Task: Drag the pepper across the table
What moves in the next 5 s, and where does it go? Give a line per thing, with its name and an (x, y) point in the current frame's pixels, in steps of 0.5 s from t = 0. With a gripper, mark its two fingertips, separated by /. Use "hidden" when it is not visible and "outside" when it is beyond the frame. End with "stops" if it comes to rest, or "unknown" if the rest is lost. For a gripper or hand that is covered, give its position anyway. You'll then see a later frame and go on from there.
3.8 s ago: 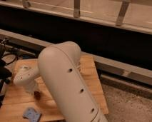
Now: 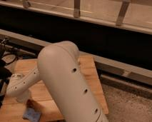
dark brown pepper shaker: (29, 103) (26, 105) (22, 107) (20, 108) (20, 109) (21, 109) (21, 110) (21, 111) (21, 111) (21, 112) (20, 112)
robot's right gripper: (26, 104)/(26, 103) (16, 108)/(17, 106) (16, 108)/(17, 107) (15, 110)/(16, 109) (15, 111)/(16, 109) (15, 111)/(16, 110) (15, 112)/(16, 111) (15, 112)/(16, 111) (13, 116)/(17, 110) (13, 117)/(17, 111) (12, 118)/(17, 111)

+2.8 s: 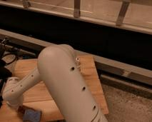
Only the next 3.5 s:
dark brown pepper shaker: (21, 110) (21, 110) (21, 111) (21, 111) (21, 112) (20, 113) (20, 114) (20, 115)
robot's right gripper: (15, 111)/(16, 110) (15, 112)/(16, 111) (14, 114)/(16, 111) (13, 116)/(17, 110) (13, 117)/(17, 111) (12, 118)/(16, 112) (12, 119)/(16, 113) (11, 120)/(15, 114)

